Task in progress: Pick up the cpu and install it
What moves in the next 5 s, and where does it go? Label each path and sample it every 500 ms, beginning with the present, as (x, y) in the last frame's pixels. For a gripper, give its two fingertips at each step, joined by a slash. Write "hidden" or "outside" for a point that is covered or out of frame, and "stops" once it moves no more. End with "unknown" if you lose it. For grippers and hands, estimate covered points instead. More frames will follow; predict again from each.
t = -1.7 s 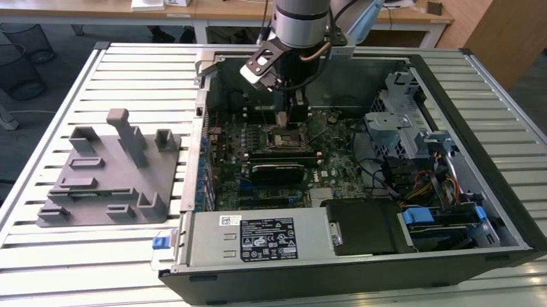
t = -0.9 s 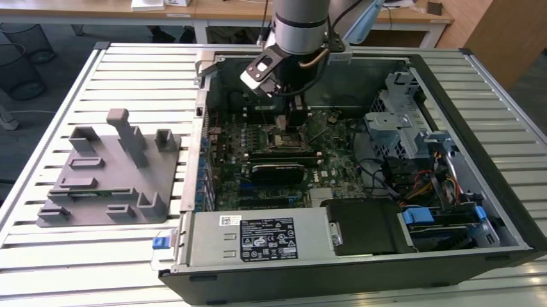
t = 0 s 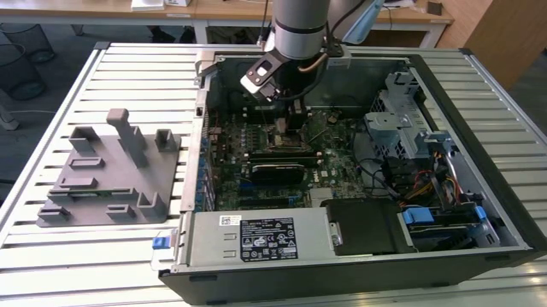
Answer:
silver square CPU: (285, 125) (285, 128) (285, 130) (285, 132) (285, 133) stops
gripper: (289, 139)/(286, 123) (288, 141)/(286, 126) (288, 143)/(285, 128) (288, 144)/(285, 129) (287, 145)/(285, 130) (287, 146)/(285, 131) stops

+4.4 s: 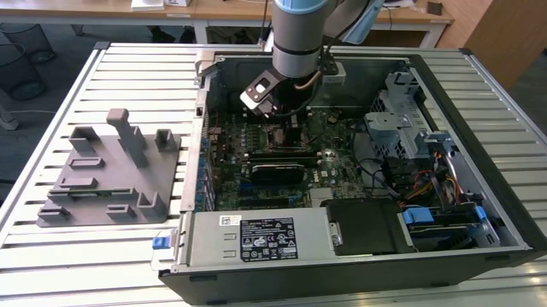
gripper: (286, 149)/(284, 134) (286, 150)/(284, 134) (286, 150)/(284, 135) (286, 150)/(284, 133) (286, 150)/(284, 133) (287, 149)/(284, 132) (287, 147)/(284, 130) (287, 143)/(285, 132) (286, 138)/(286, 135) stops

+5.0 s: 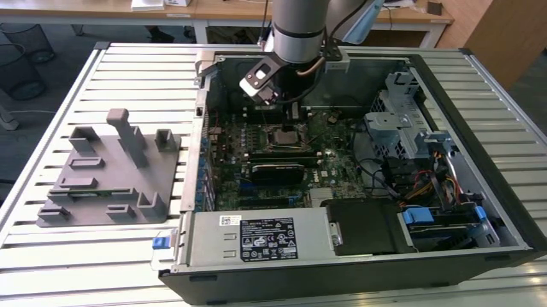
gripper: (286, 134)/(286, 134) (286, 134)/(286, 133) (286, 133)/(286, 132) (287, 131)/(286, 131) (287, 130)/(287, 130) (287, 130)/(287, 129) (287, 129)/(287, 128) (287, 128)/(287, 128) (287, 128)/(287, 127) (287, 126)/(287, 125) (288, 123)/(288, 122)

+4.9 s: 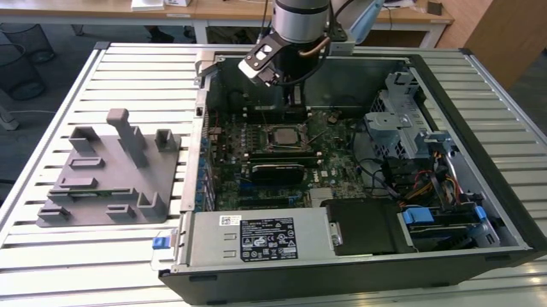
gripper: (288, 123)/(287, 123) (288, 121)/(288, 121) (288, 124)/(288, 123) (289, 118)/(289, 117) (292, 116)/(292, 115) (296, 116)/(296, 115) (296, 116)/(296, 115) (297, 116)/(297, 115) (301, 116)/(301, 115) (308, 116)/(308, 115) (313, 116)/(313, 115)

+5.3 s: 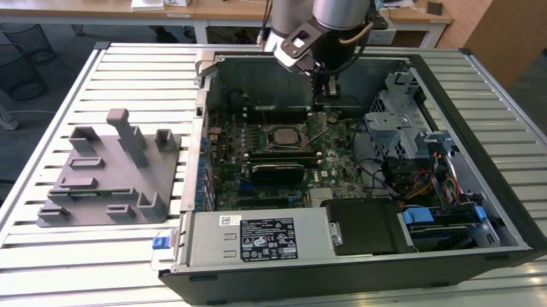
gripper: (315, 115)/(314, 115) (318, 116)/(317, 115) (321, 116)/(320, 115) (325, 117)/(325, 116) (328, 118)/(327, 117) (329, 119)/(329, 118) (331, 120)/(331, 119) (332, 122)/(332, 121) (331, 124)/(331, 123) (328, 124)/(328, 123) (323, 124)/(323, 123)

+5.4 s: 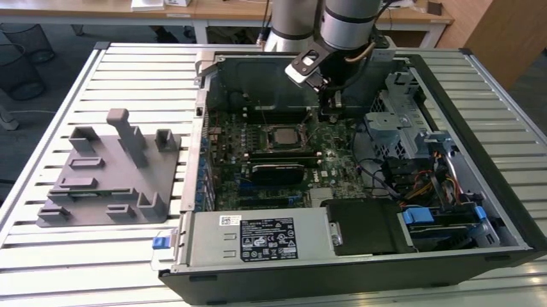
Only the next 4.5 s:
metal CPU socket load plate: (310, 127) (308, 126) (305, 126) (303, 125) (296, 128) (285, 136) stops
gripper: (321, 124)/(321, 123) (318, 124)/(318, 124) (314, 125)/(314, 124) (311, 125)/(311, 124) (308, 125)/(308, 124) (305, 125)/(305, 125) (301, 126)/(300, 125) (299, 126)/(298, 125) (298, 126)/(298, 125) (292, 126)/(292, 125)

